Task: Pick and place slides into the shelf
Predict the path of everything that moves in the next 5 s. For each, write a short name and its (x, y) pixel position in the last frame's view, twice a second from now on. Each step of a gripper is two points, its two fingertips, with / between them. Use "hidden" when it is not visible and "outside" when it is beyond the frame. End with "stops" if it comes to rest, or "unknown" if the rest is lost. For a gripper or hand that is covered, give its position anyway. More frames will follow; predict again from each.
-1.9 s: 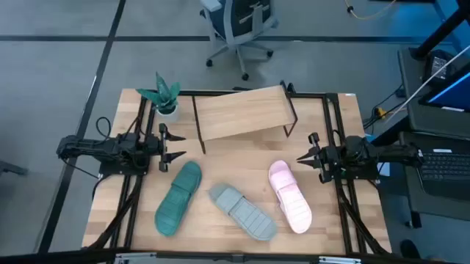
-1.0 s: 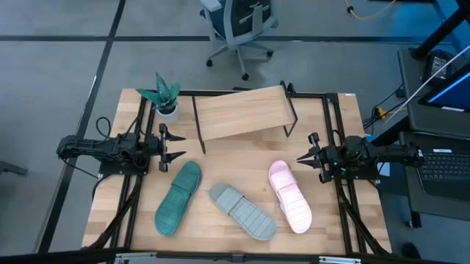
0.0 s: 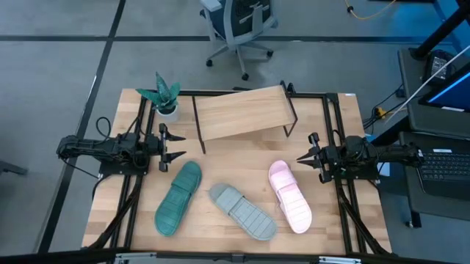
robot's left gripper: (186, 140)/(186, 152) (186, 140)/(186, 152) (186, 140)/(186, 152) (186, 140)/(186, 152) (186, 140)/(186, 152) (186, 141)/(186, 152) (185, 148)/(185, 150) (183, 152)/(183, 152) (184, 145)/(184, 146) (196, 152)/(196, 152) (196, 154)/(196, 154)
robot's right gripper: (297, 161)/(297, 160) (297, 161)/(297, 160) (297, 161)/(297, 159) (297, 161)/(297, 159) (297, 161)/(297, 159) (297, 161)/(297, 159) (297, 160)/(297, 159) (298, 162)/(298, 160) (295, 157)/(295, 155) (295, 164)/(294, 162) (294, 175)/(293, 173)

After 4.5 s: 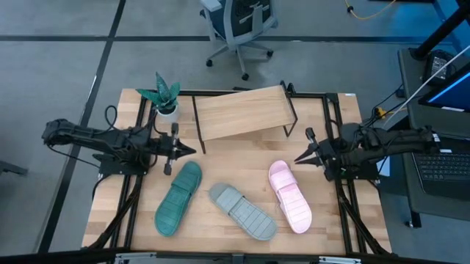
robot's right gripper: (295, 164)/(294, 162) (294, 175)/(293, 173) (292, 178)/(292, 177) (290, 186)/(290, 186) (290, 184)/(290, 184) (295, 183)/(295, 182) (291, 182)/(291, 180) (288, 188)/(290, 174) (289, 193)/(290, 177) (286, 189)/(288, 175) (285, 187)/(288, 172)

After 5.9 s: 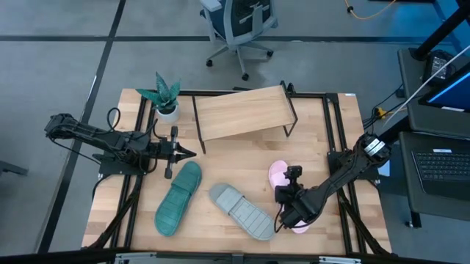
pink slide sandal: (290, 197) (289, 193) (289, 193) (289, 193) (289, 193) (290, 192) (291, 191) (287, 190) (288, 183) (288, 171) (287, 157)
robot's right gripper: (283, 186)/(285, 172) (283, 181)/(286, 167) (282, 179)/(285, 165) (282, 179)/(285, 167) (283, 179)/(285, 170) (283, 179)/(284, 175) (285, 176)/(285, 176) (285, 173)/(286, 173) (288, 166)/(288, 166) (285, 157)/(285, 157) (286, 140)/(286, 140)

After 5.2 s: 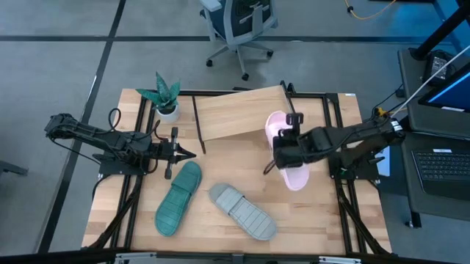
pink slide sandal: (287, 151) (283, 124) (276, 112) (275, 108) (275, 104) (275, 106) (276, 109) stops
robot's right gripper: (283, 132)/(283, 132) (278, 107)/(278, 107) (272, 95)/(272, 94) (270, 86)/(270, 86) (270, 86)/(270, 85) (269, 89)/(269, 89) (271, 93)/(271, 93) stops

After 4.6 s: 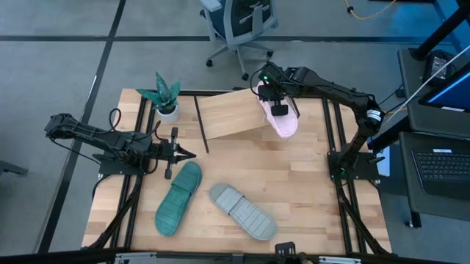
pink slide sandal: (278, 109) (277, 109) (276, 109) (274, 111) (274, 113) (273, 113) (270, 113) stops
robot's right gripper: (270, 95)/(270, 94) (270, 95)/(270, 94) (268, 98)/(268, 94) (266, 100)/(266, 93) (268, 100)/(268, 89) (268, 101)/(268, 91) (267, 100)/(267, 90) (267, 103)/(267, 92) (264, 105)/(265, 94) stops

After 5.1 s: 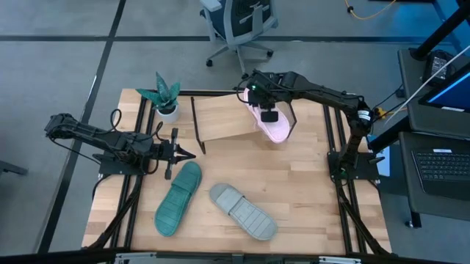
robot's right gripper: (262, 102)/(262, 98) (263, 99)/(263, 98) (263, 96)/(263, 96) (266, 96)/(266, 96) (267, 96)/(267, 96) (270, 94)/(270, 94) (273, 96)/(273, 95) (272, 97)/(272, 93) (272, 97)/(272, 92) (262, 112)/(262, 107) (257, 141)/(257, 135)

